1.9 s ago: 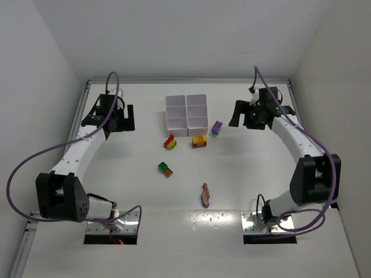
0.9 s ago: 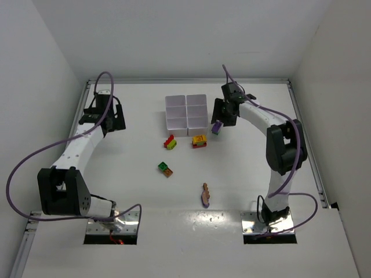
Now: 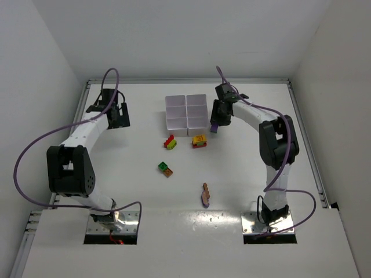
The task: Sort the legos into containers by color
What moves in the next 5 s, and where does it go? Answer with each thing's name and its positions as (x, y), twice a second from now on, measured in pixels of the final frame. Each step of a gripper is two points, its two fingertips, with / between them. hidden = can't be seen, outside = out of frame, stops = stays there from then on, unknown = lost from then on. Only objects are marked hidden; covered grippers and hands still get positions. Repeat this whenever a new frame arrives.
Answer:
purple rounded lego brick: (214, 127) (219, 123) (217, 120) (200, 119) (190, 119) (200, 118) (232, 123) (246, 149) (248, 156) (248, 160) (248, 161)
lime square lego brick: (214, 130) (217, 125) (212, 122) (196, 122) (186, 122) (184, 126) (185, 133) (188, 137) (193, 142) (198, 147) (200, 149)
green square lego brick: hidden hidden (210, 123) (193, 124) (183, 125) (181, 128) (180, 134) hidden hidden (195, 151) (196, 151)
robot's left gripper: (103, 128)/(123, 126) (106, 128)/(126, 126) (140, 125)/(153, 130) (175, 126)/(180, 130) (181, 124)/(185, 129) (183, 126)/(184, 128) (180, 133)/(182, 136) (185, 138)/(189, 141) (189, 141)/(192, 144) (197, 149)/(198, 152) (198, 149)/(200, 153)
robot's right gripper: (212, 123)/(219, 125) (215, 124)/(221, 125) (215, 113)/(219, 114) (193, 118)/(193, 119) (191, 118)/(190, 119) (194, 114)/(194, 115) (238, 123)/(239, 125) (244, 148)/(250, 147) (229, 140)/(235, 139) (204, 141)/(205, 138) (203, 151)/(203, 146)

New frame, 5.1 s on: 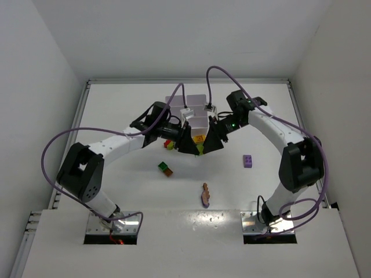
lime square lego brick: (200, 149) (201, 147) (210, 143) (227, 137) hidden (240, 131) hidden hidden hidden (240, 131) (240, 131)
green square lego brick: (197, 151) (197, 150) (196, 149) hidden hidden (143, 141) hidden hidden hidden (143, 141) (143, 141)
green square lego brick: (163, 167) (163, 167) (163, 167) (163, 167) (163, 167) (163, 167) hidden hidden (166, 162) (180, 139) (184, 136)
brown flat lego plate: (166, 170) (166, 170) (166, 170) (166, 170) (166, 170) (166, 170) (166, 170) (165, 170) (168, 166) (183, 143) (187, 140)
robot's left gripper: (199, 150)/(200, 153) (200, 149)/(201, 152) (196, 150)/(197, 153) (148, 130)/(155, 131) (134, 139)/(144, 140) (148, 136)/(158, 141) (164, 162)/(170, 172) (161, 164)/(166, 171) (163, 166)/(165, 169) (179, 134)/(182, 137) (185, 136)/(187, 139)
robot's right gripper: (203, 152)/(203, 147) (201, 152)/(202, 146) (204, 146)/(204, 144) (232, 137)/(236, 135) (238, 133)/(245, 131) (234, 123)/(244, 119) (229, 137)/(237, 132) (229, 137)/(237, 133) (226, 137)/(234, 132) (206, 139)/(209, 137) (198, 129)/(197, 132)

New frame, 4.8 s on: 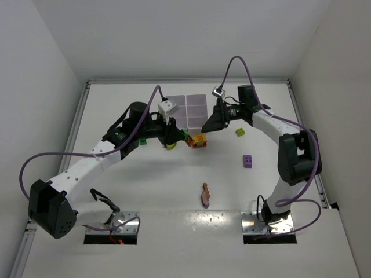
green square lego brick: (184, 135) (183, 137) (185, 137) (189, 136) (189, 136) hidden hidden (135, 145) (134, 148) (139, 146) hidden
brown flat lego plate: (188, 139) (185, 140) (188, 141) (192, 140) (192, 145) (223, 146) (238, 143) (244, 139) (245, 139) (247, 139) (250, 140)
robot's left gripper: (183, 134)/(185, 136) (181, 135)/(183, 138) (181, 135)/(184, 137) (187, 133)/(190, 136) (187, 133)/(190, 136) (159, 126)/(163, 128) (139, 139)/(143, 141) (137, 144)/(141, 145) (135, 147)/(138, 147) (137, 145)/(146, 147) (152, 133)/(158, 143)
robot's right gripper: (202, 128)/(201, 131) (195, 132)/(199, 130) (196, 141)/(201, 138) (193, 141)/(198, 138) (193, 142)/(194, 141) (219, 144)/(220, 144) (244, 145)/(245, 144) (246, 140)/(247, 140) (246, 140)/(247, 140) (244, 142)/(251, 139) (241, 133)/(252, 129)

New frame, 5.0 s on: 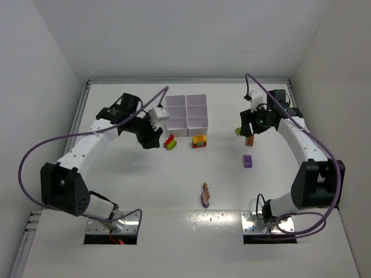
green square lego brick: hidden hidden hidden (151, 147) (147, 144) (144, 141) (143, 137) hidden hidden (160, 151) (176, 159)
robot's left gripper: (156, 136)/(160, 147) (189, 175)/(179, 185) (199, 161)/(190, 170) (158, 142)/(156, 154) (143, 139)/(146, 149) (145, 141)/(148, 149) (143, 134)/(146, 141) (143, 132)/(146, 140) (137, 129)/(140, 136) (128, 129)/(132, 136) (136, 129)/(139, 138)
robot's right gripper: (241, 134)/(252, 129) (258, 144)/(270, 143) (265, 140)/(277, 141) (217, 130)/(223, 125) (161, 122)/(164, 118) (147, 119)/(148, 116) (138, 131)/(138, 127) (137, 134)/(138, 130) (140, 139)/(140, 136) (143, 142)/(146, 136) (153, 130)/(157, 123)

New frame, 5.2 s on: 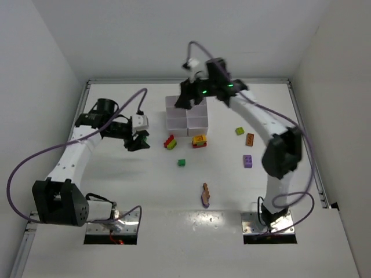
brown flat lego plate: (206, 189) (206, 189) (206, 189) (206, 189) (206, 189) (201, 173) (199, 163) hidden hidden hidden hidden
purple curved lego brick: (205, 199) (205, 199) (205, 199) (205, 199) (205, 199) (204, 178) (203, 166) hidden hidden hidden (228, 158)
robot's left gripper: (149, 136)/(150, 147) (204, 160)/(193, 171) (208, 179)/(200, 182) (206, 183)/(198, 185) (209, 188)/(202, 190) (204, 185)/(202, 186) (194, 144)/(194, 147) (188, 140)/(189, 143) (189, 134)/(190, 136) (189, 131)/(190, 134) (203, 117)/(204, 119)
robot's right gripper: (176, 105)/(184, 98) (248, 131)/(264, 128) (264, 137)/(281, 136) (269, 134)/(287, 134) (271, 137)/(288, 137) (257, 141)/(269, 140) (213, 139)/(215, 137) (201, 136)/(201, 135) (200, 139)/(202, 139) (201, 141)/(201, 141) (226, 164)/(228, 163)

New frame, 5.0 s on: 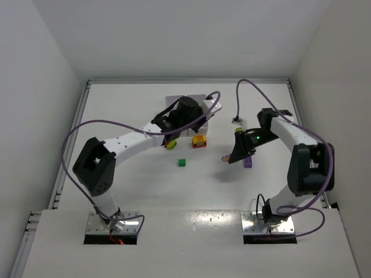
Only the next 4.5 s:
brown flat lego plate: hidden (230, 134) (230, 148) (230, 151) stops
purple curved lego brick: (228, 158) (258, 158) (261, 167) (263, 170) (266, 176) stops
yellow, green and red lego stack: (199, 141) (199, 141) (199, 141) (199, 141) (199, 141) (200, 141) (202, 142) (203, 142) (205, 143) (207, 144)
robot's left gripper: (205, 117)/(206, 120) (227, 134)/(228, 136) (228, 150)/(229, 152) (224, 146)/(228, 152) (193, 120)/(199, 128) (186, 134)/(190, 141) (195, 133)/(199, 143) (199, 137)/(204, 148) (202, 143)/(206, 151) (203, 145)/(205, 150)
robot's right gripper: (229, 162)/(231, 162) (259, 162)/(264, 161) (261, 171)/(266, 171) (258, 157)/(267, 155) (241, 138)/(249, 134) (237, 136)/(245, 131) (238, 136)/(246, 131) (238, 138)/(246, 133) (238, 139)/(246, 134) (234, 140)/(242, 136)

